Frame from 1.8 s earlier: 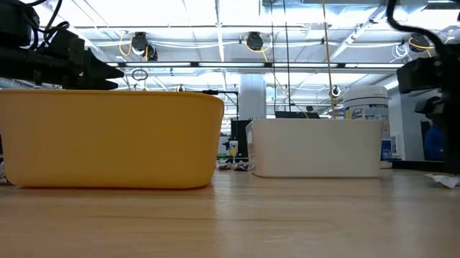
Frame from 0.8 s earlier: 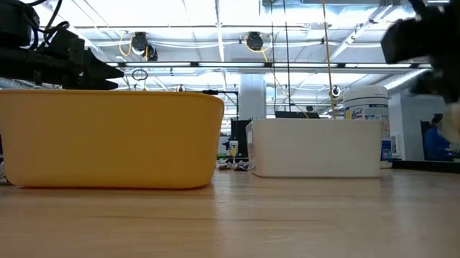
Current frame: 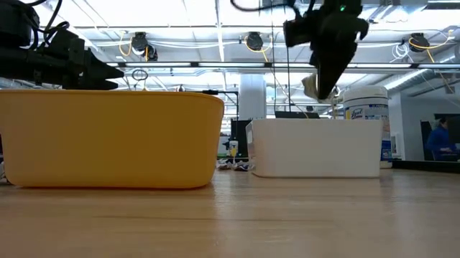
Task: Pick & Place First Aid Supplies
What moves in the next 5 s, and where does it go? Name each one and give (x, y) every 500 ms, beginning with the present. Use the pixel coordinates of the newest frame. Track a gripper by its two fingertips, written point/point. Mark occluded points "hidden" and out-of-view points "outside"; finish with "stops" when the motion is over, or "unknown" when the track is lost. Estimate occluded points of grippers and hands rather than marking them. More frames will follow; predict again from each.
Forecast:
small patterned packet: (246, 166) (246, 166) (246, 166) (246, 166) (246, 166) (246, 166) (246, 166) (246, 166) (247, 153) hidden hidden
robot's right gripper: (321, 98)/(321, 98) (307, 131)/(307, 131) (305, 131)/(301, 129) (283, 117)/(274, 113) (257, 114)/(252, 110) (247, 144)/(244, 139) (258, 160)/(254, 156) (260, 157)/(260, 157) (255, 146)/(255, 146) (259, 126)/(259, 126) (279, 114)/(279, 114)

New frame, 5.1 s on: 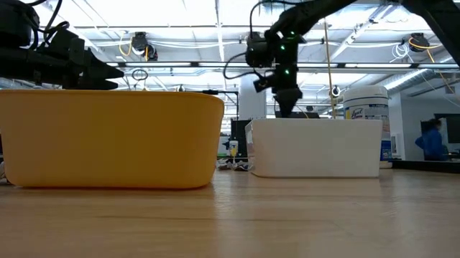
robot's right gripper: (284, 117)/(284, 117) (297, 130)/(296, 129) (283, 121)/(278, 118) (261, 109)/(261, 107) (252, 115)/(252, 114) (238, 121)/(243, 121) (237, 144)/(244, 142) (242, 159)/(249, 157) (248, 162)/(253, 160) (253, 153)/(253, 153) (253, 126)/(253, 126)

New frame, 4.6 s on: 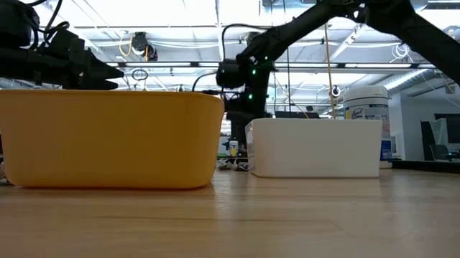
robot's right gripper: (252, 146)/(252, 146) (254, 127)/(254, 127) (282, 121)/(282, 121) (289, 129)/(289, 129) (297, 141)/(298, 139) (291, 123)/(300, 119) (266, 113)/(280, 113) (240, 124)/(255, 126) (229, 143)/(245, 143) (230, 154)/(245, 153) (235, 157)/(240, 157)

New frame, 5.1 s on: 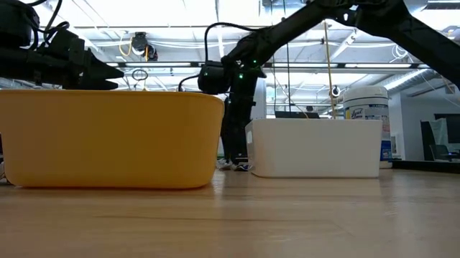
small patterned packet: (230, 165) (233, 147) (236, 134) hidden hidden hidden hidden hidden hidden hidden hidden
robot's right gripper: (235, 157)/(239, 157) (237, 151)/(238, 151) (239, 127)/(239, 127) (260, 124)/(260, 124) (287, 126)/(287, 126) (295, 141)/(295, 141) (290, 122)/(292, 119) (284, 117)/(280, 114) (262, 110)/(258, 109) (241, 113)/(238, 113) (231, 144)/(229, 143)

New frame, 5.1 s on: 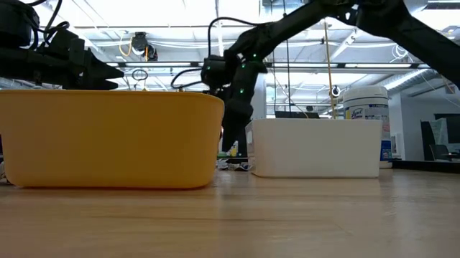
white plastic bin: (314, 148) (300, 136) (294, 135) (295, 140) (299, 145) (301, 148) (301, 148) (301, 148) (302, 148) (303, 148) (314, 147)
robot's right gripper: (231, 149)/(229, 149) (231, 166)/(229, 164) (232, 167)/(231, 166) (229, 152)/(229, 152) (242, 122)/(242, 122) (268, 124)/(268, 124) (294, 144)/(294, 144) (288, 120)/(287, 121) (291, 117)/(279, 119) (290, 147)/(280, 146) (308, 148)/(298, 149)

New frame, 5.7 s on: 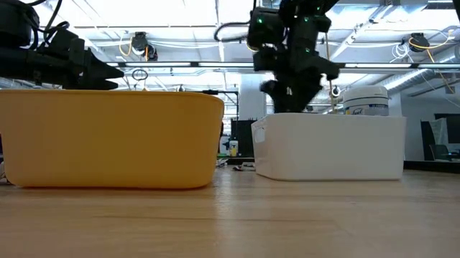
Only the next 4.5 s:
small patterned packet: (246, 166) (246, 166) (246, 166) (246, 166) (246, 162) (253, 135) hidden hidden hidden hidden
robot's right gripper: (293, 125)/(281, 125) (274, 122)/(259, 118) (266, 153)/(252, 147) (254, 165)/(243, 158) (252, 162)/(251, 162) (254, 133)/(254, 133) (280, 116)/(280, 116) (289, 113)/(289, 113) (287, 125)/(287, 125) (296, 145)/(296, 144)

